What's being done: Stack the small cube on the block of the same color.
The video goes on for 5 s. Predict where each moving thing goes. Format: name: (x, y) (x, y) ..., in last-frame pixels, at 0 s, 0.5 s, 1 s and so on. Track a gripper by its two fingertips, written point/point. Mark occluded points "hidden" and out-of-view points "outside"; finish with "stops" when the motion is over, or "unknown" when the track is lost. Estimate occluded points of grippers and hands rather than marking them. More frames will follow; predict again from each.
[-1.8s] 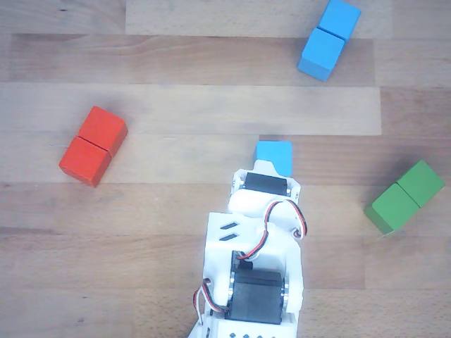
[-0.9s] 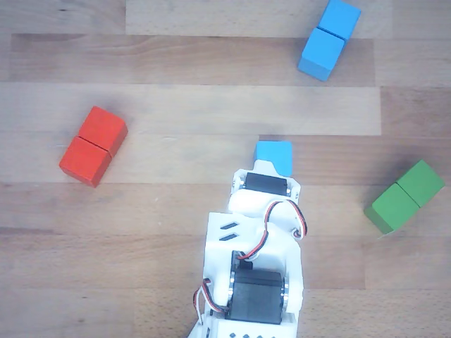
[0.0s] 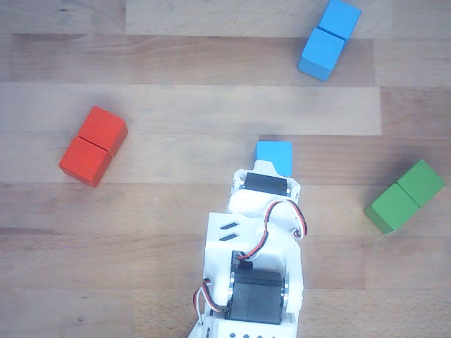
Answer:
white robot gripper: (264, 163)/(263, 173) (264, 163)/(263, 173) (271, 135)/(270, 146) (278, 106)/(276, 118) (275, 123)/(274, 136) (272, 141)/(271, 154) (270, 158)/(268, 173) (272, 135)/(268, 170) (271, 138)/(267, 183) (274, 140)/(269, 185) (277, 142)/(272, 184)

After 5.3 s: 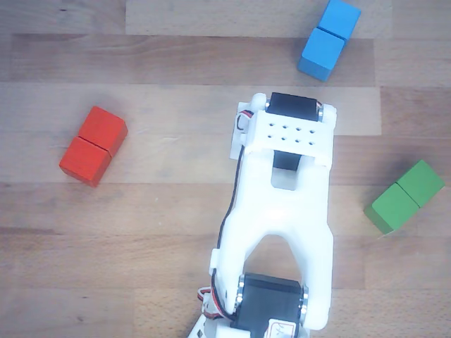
white robot gripper: (280, 142)/(273, 183) (280, 141)/(275, 177) (284, 130)/(279, 161) (304, 77)/(298, 108) (324, 25)/(318, 54) (329, 18)/(322, 48) (330, 23)/(324, 52) (330, 25)/(324, 55) (332, 20)/(324, 56) (340, 13)/(329, 57) (357, 14)/(343, 61)

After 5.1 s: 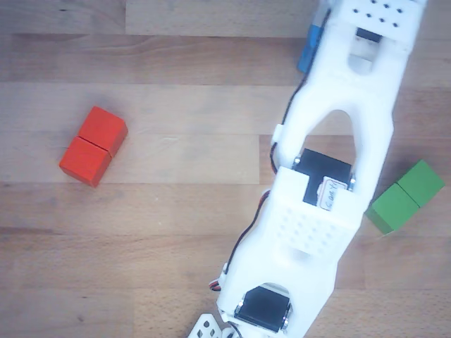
white robot gripper: (360, 14)/(345, 62) (405, 33)/(382, 78) (374, 23)/(355, 75) (296, 72)/(289, 106) (247, 139)/(248, 151) (257, 154)/(256, 166) (252, 153)/(252, 164) stops

